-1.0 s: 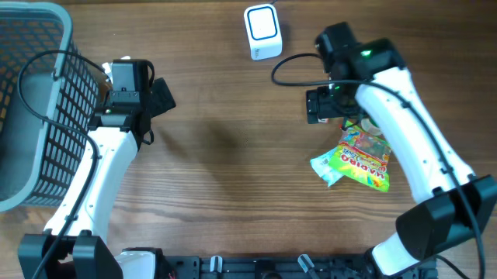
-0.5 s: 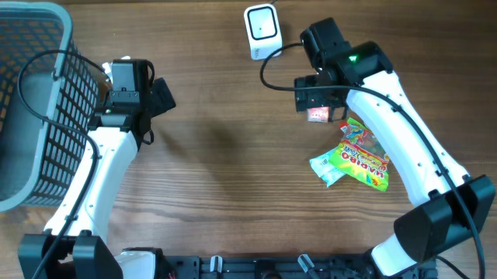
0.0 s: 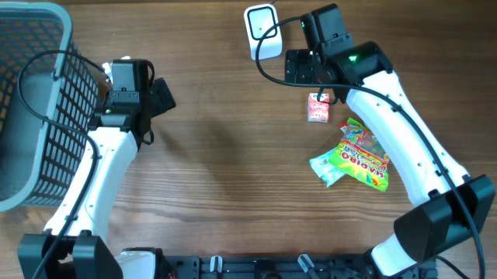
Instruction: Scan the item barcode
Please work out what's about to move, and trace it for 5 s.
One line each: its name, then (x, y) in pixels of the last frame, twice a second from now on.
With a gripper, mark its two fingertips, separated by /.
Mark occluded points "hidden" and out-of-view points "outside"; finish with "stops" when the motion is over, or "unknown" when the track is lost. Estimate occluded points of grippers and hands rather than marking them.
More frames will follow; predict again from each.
robot's left gripper: (122, 106)/(160, 92) (122, 106)/(160, 92) (122, 106)/(160, 92) (122, 106)/(160, 92) (122, 106)/(160, 92) (122, 106)/(160, 92) (122, 106)/(160, 92) (122, 106)/(160, 92) (81, 94)/(126, 74) (43, 163)/(94, 142) (57, 168)/(104, 155)
robot's right gripper: (294, 66)/(335, 65) (302, 53)/(349, 53) (415, 75)/(478, 80) (442, 146)/outside (370, 137)/(416, 131) (353, 145)/(393, 141) stops

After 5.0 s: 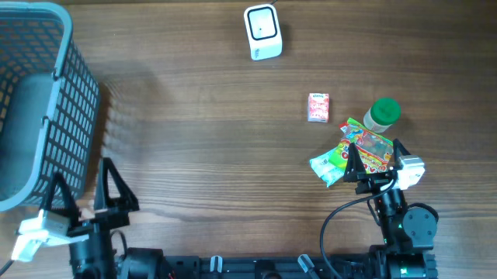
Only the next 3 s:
robot's left gripper: (57, 168)/(104, 155) (97, 139)/(133, 135) (128, 146)/(164, 141) (134, 147)/(175, 147) stops

